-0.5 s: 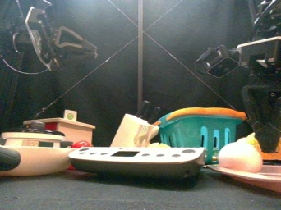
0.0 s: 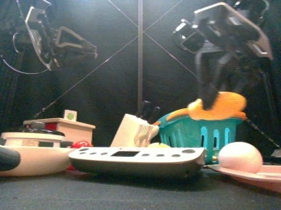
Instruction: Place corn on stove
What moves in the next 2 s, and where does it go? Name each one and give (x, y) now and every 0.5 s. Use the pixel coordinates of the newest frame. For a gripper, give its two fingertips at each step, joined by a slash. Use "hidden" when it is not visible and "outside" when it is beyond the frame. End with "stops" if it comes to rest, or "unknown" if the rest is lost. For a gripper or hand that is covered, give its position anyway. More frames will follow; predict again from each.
yellow toy corn: (217, 107) (176, 120) (156, 129) (152, 133) (148, 136)
right gripper: (206, 110)/(222, 109) (163, 123)/(186, 126) (141, 130)/(169, 137) (135, 133)/(165, 142) (130, 135)/(162, 147)

